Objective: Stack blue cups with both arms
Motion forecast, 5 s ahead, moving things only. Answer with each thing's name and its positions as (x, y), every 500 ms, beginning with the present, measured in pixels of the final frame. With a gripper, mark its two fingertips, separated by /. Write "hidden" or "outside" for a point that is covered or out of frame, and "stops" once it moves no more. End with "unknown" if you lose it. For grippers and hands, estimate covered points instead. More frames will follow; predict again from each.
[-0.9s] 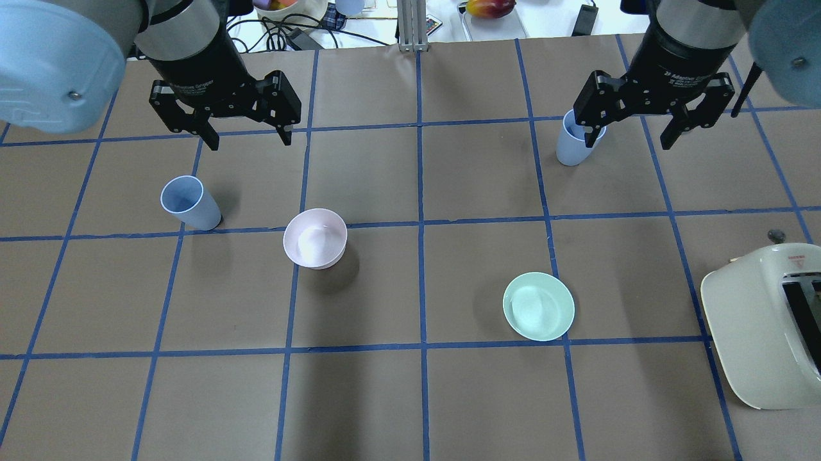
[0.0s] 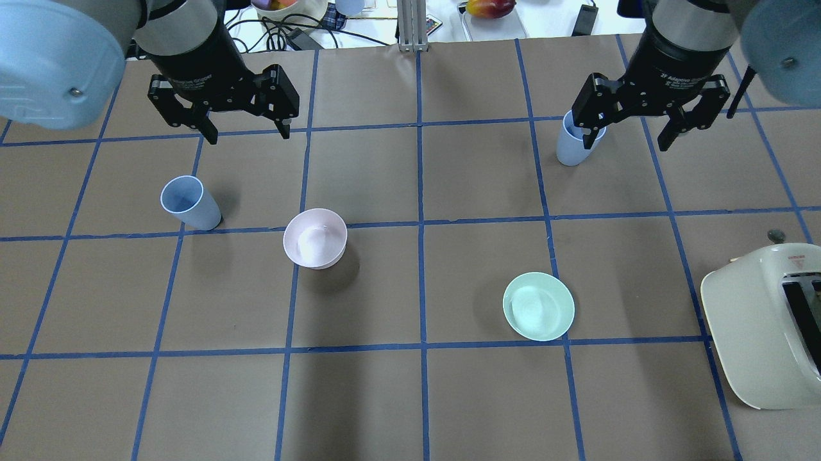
blue cup: (190, 202) (190, 202) (190, 202) (189, 204) (223, 175) (309, 164) (403, 213) (423, 254) stops
blue cup: (580, 136) (580, 136) (580, 136) (580, 136) (580, 136) (580, 136) (582, 137) (588, 140) (593, 131) (551, 136) (492, 158)
robot's left gripper: (220, 140)/(285, 135) (208, 169)/(263, 163) (183, 193)/(231, 194) (198, 209)/(218, 210) (226, 172)/(228, 172) (334, 147)/(337, 146) (430, 212)/(433, 212) (439, 251)/(447, 248) (397, 215)/(440, 203) (293, 159)/(358, 150) (223, 150)/(290, 138)
robot's right gripper: (588, 144)/(656, 146) (588, 140)/(655, 142) (602, 110)/(663, 113) (601, 112)/(654, 115) (597, 122)/(647, 125) (592, 128)/(640, 131) (590, 137)/(630, 140) (604, 149)/(610, 149) (608, 136)/(612, 137) (584, 137)/(589, 137) (513, 164)/(518, 165)

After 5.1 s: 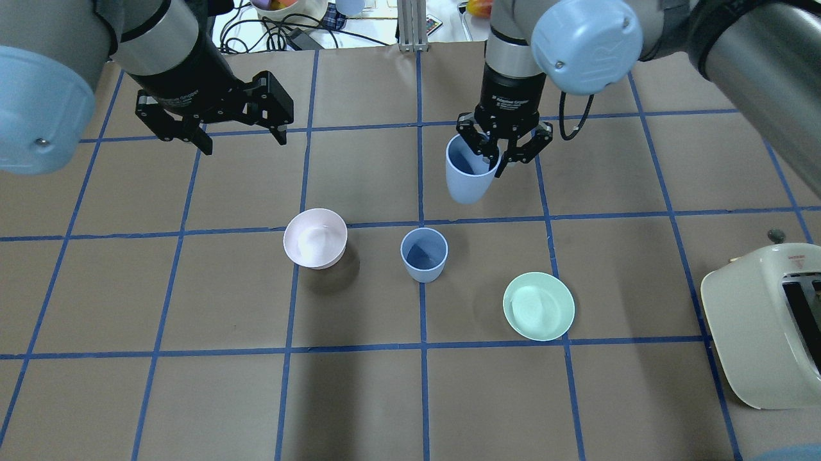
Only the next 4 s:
blue cup: (471, 168) (435, 197) (426, 222) (423, 231) (422, 236) (423, 243) stops
robot's left gripper: (215, 149)/(282, 139) (204, 149)/(272, 142) stops
robot's right gripper: (492, 175)/(497, 176) (454, 205)/(459, 206) (450, 227)/(455, 227) (446, 235)/(451, 236) (445, 236)/(451, 237) (427, 219)/(473, 225) (481, 146)/(539, 155) (542, 123)/(604, 127) (591, 118)/(658, 120)

